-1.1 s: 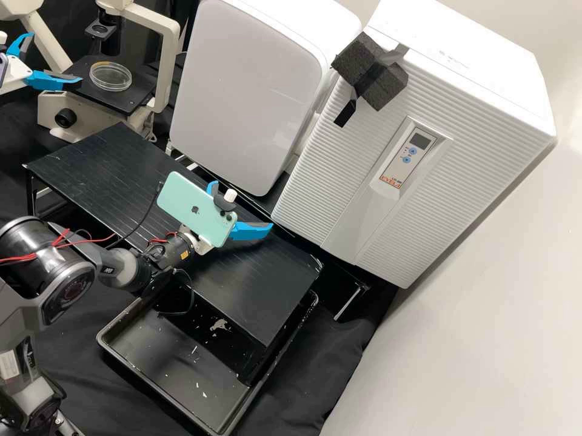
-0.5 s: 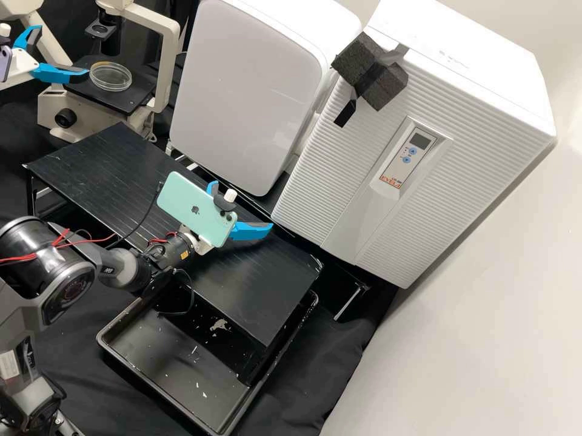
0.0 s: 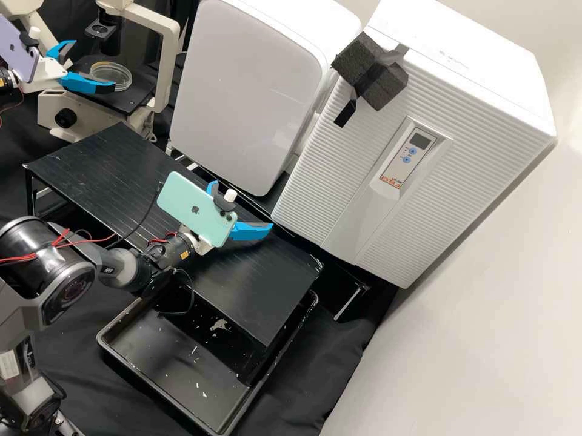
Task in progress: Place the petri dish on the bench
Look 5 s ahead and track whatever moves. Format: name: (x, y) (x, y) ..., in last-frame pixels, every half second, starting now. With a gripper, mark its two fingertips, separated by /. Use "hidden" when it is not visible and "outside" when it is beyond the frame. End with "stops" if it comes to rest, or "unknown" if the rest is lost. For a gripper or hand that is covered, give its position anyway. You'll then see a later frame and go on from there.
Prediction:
clear petri dish: (110, 76) (110, 76) (110, 76) (110, 75) (111, 73) (111, 71) (110, 71) (106, 77) (116, 81) (126, 98) (146, 145)
left gripper: (116, 84)/(76, 41) (123, 88)/(84, 50) (129, 87)/(89, 50) (130, 85)/(92, 50) (129, 81)/(95, 51) (127, 79)/(98, 53) (125, 78)/(98, 54) (119, 84)/(95, 60) (128, 89)/(107, 62) (135, 108)/(120, 77) (148, 159)/(148, 121)

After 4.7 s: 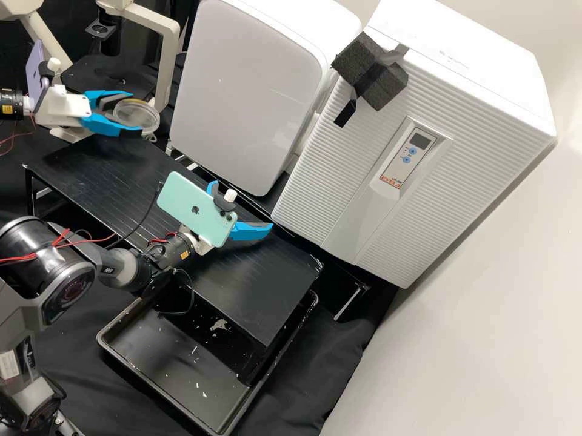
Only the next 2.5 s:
clear petri dish: (136, 116) (152, 163) (155, 180) (159, 197) stops
left gripper: (144, 129)/(134, 94) (151, 179)/(157, 139) (155, 195)/(163, 158) (158, 212)/(169, 177) (140, 203)/(149, 151) (125, 195)/(133, 131)

